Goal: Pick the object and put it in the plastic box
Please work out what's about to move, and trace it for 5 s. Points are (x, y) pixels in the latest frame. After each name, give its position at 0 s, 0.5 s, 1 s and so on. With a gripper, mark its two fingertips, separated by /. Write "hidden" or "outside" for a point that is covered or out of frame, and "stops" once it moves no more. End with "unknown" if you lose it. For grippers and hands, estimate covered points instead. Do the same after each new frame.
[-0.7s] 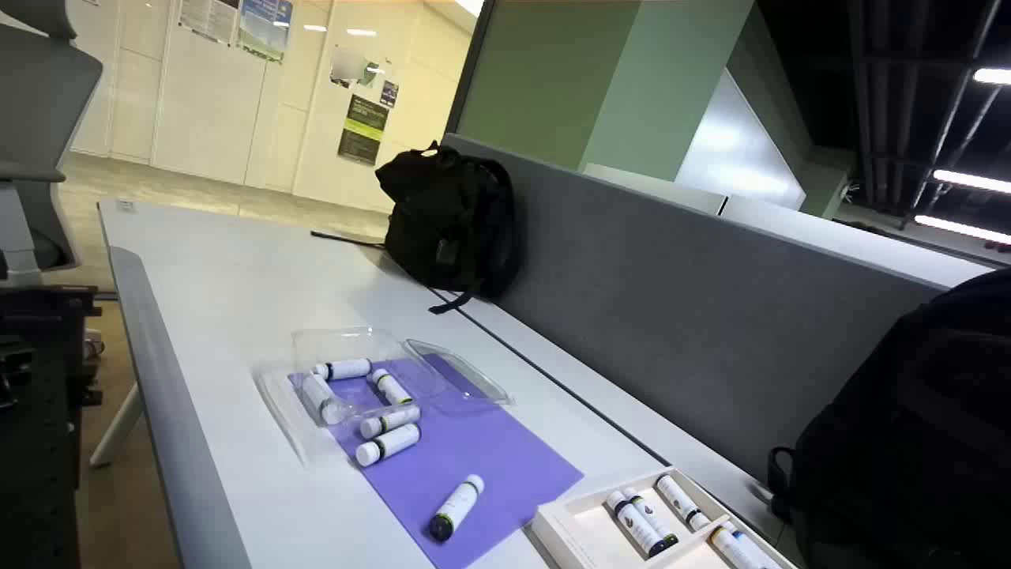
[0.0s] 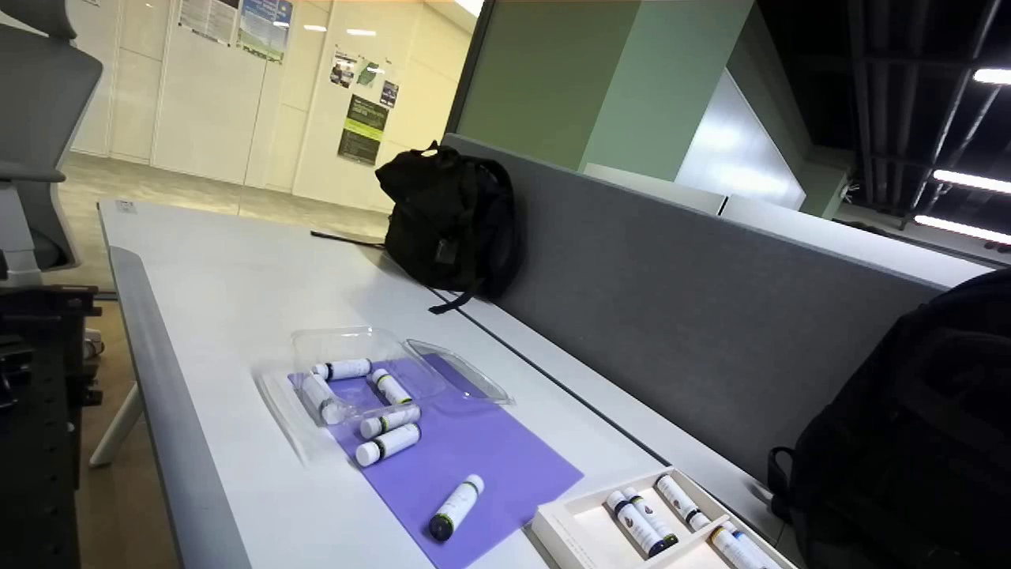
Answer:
small white bottle with dark base: (457, 507) (457, 507) (457, 507) (457, 507) (457, 507) (457, 507) (457, 507) (457, 507) (457, 507) (469, 518) (475, 486)
black robot gripper: outside outside (479, 217)/(526, 236) (469, 216)/(520, 234) (448, 296)/(512, 321) (449, 400)/(524, 444) (441, 424)/(515, 469) (433, 447)/(506, 494) (433, 480)/(491, 520) (453, 518)/(483, 545) (461, 490)/(481, 508)

